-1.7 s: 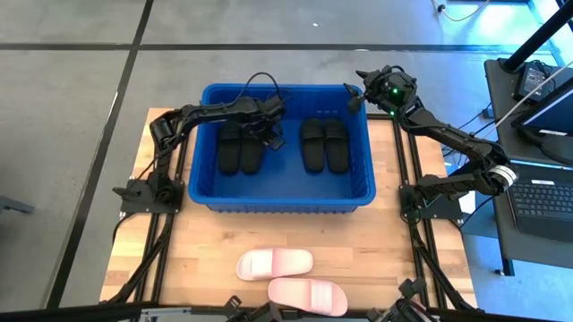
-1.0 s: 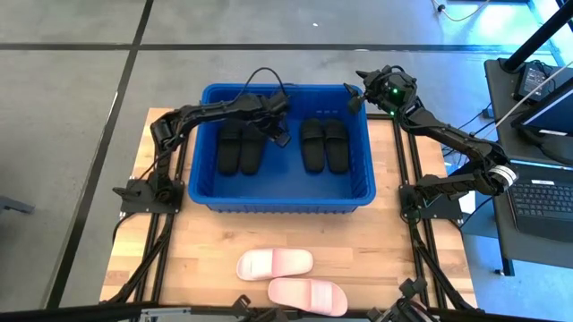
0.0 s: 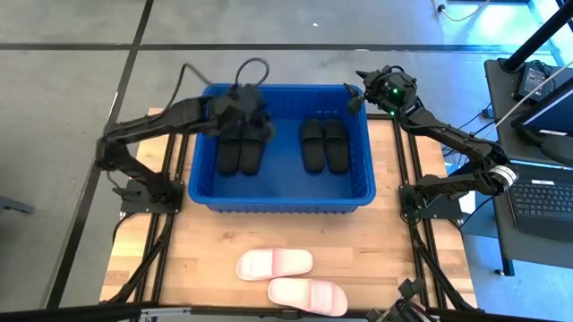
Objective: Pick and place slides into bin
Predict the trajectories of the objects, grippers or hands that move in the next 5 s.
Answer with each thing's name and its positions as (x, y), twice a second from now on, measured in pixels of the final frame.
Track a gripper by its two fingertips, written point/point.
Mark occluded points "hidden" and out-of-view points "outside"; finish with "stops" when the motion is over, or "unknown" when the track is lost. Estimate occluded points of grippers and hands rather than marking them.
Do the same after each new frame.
robot's left gripper: (267, 103)/(274, 110) (266, 142)/(271, 149) (260, 165)/(263, 173) (255, 177)/(257, 185) (248, 176)/(249, 185) (229, 170)/(230, 179) stops
robot's right gripper: (344, 83)/(356, 73) (343, 85)/(354, 74) (343, 84)/(354, 74) (339, 86)/(349, 75) (329, 84)/(336, 68) (316, 109)/(319, 91) (310, 133)/(310, 113) (308, 173)/(304, 151) (304, 206)/(298, 186) (286, 228)/(277, 209) (283, 247)/(271, 231)

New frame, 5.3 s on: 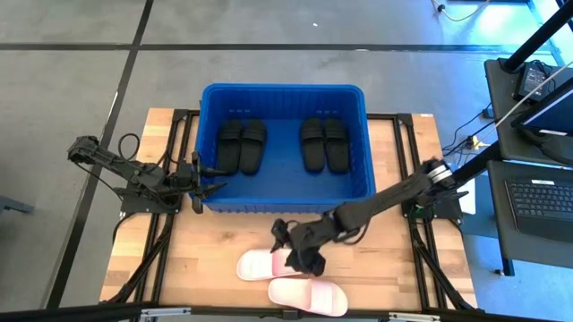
pink slide sandal: (275, 264) (275, 264) (274, 264) (273, 257) (270, 237) (268, 217) (286, 153) (305, 115) (322, 120) (332, 127) (336, 141)
robot's right gripper: (284, 265)/(271, 252) (274, 265)/(263, 255) (270, 265)/(262, 259) (266, 262)/(266, 262) (257, 256)/(257, 256) (264, 204)/(264, 204) (287, 122)/(287, 122) (311, 100)/(311, 100) (325, 108)/(325, 108) (333, 118)/(333, 118) (343, 127)/(343, 127)

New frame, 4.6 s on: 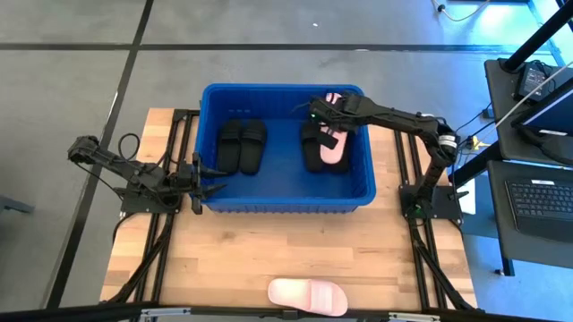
pink slide sandal: (334, 128) (337, 144) (340, 160) (340, 168) stops
robot's right gripper: (336, 120)/(336, 120) (343, 130)/(343, 130) (344, 153)/(344, 153) (342, 156)/(342, 156) (342, 162)/(342, 162) (343, 164)/(344, 160) (342, 165)/(346, 154) (338, 159)/(343, 147) (328, 142)/(333, 129) (344, 137)/(349, 124) (342, 176)/(341, 163)

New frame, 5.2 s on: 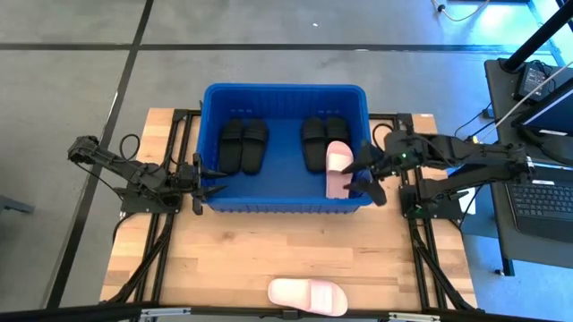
robot's left gripper: (228, 176)/(228, 185) (227, 176)/(227, 185) (242, 193)/(239, 204) (285, 245)/(282, 257) (298, 272)/(295, 284) (303, 271)/(301, 282) (306, 268)/(306, 279) (311, 272)/(309, 282) (312, 271)/(309, 280) (316, 277)/(313, 285) (323, 278)/(320, 287)
robot's right gripper: (343, 187)/(342, 174) (349, 199)/(345, 186) (353, 201)/(350, 188) (358, 203)/(355, 190) stops

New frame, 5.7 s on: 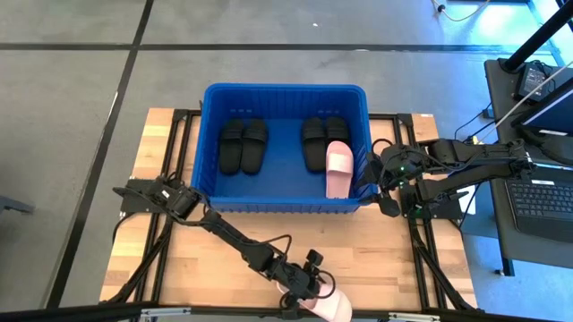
pink slide sandal: (315, 299) (315, 294) (315, 290) (316, 265) (318, 227) (314, 178) (314, 137) (319, 145) (312, 153) (311, 161) (314, 164)
robot's left gripper: (327, 282)/(323, 291) (326, 286)/(325, 288) (326, 281)/(326, 281) (323, 267)/(323, 267) (315, 211)/(315, 211) (306, 152)/(306, 152) (302, 120)/(302, 120) (305, 131)/(305, 131) (301, 144)/(301, 144) (297, 152)/(297, 152) (301, 161)/(301, 161)
robot's right gripper: (358, 203)/(355, 190) (358, 203)/(355, 190) (358, 203)/(355, 190) (359, 203)/(355, 190) (357, 197)/(355, 184) (358, 164)/(363, 150) (362, 136)/(372, 125) (367, 123)/(378, 113) stops

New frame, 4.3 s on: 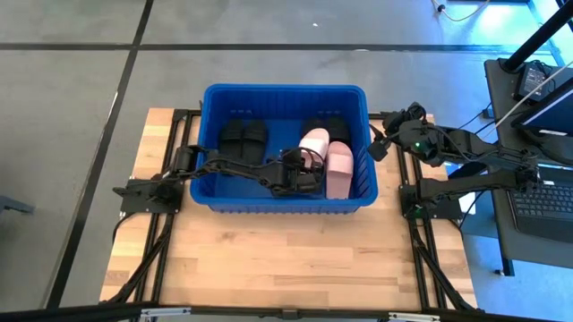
pink slide sandal: (311, 160) (312, 163) (316, 166) (317, 166) (318, 167) (319, 170) (320, 170) (321, 169) (320, 169) stops
robot's left gripper: (299, 151)/(299, 151) (298, 157)/(299, 157) (302, 168)/(302, 168) (304, 169)/(306, 170) (305, 168)/(308, 169) (305, 175)/(307, 176) (305, 176)/(308, 177) (308, 170)/(314, 174) (308, 166)/(315, 172) (305, 165)/(313, 172) (301, 143)/(306, 151)

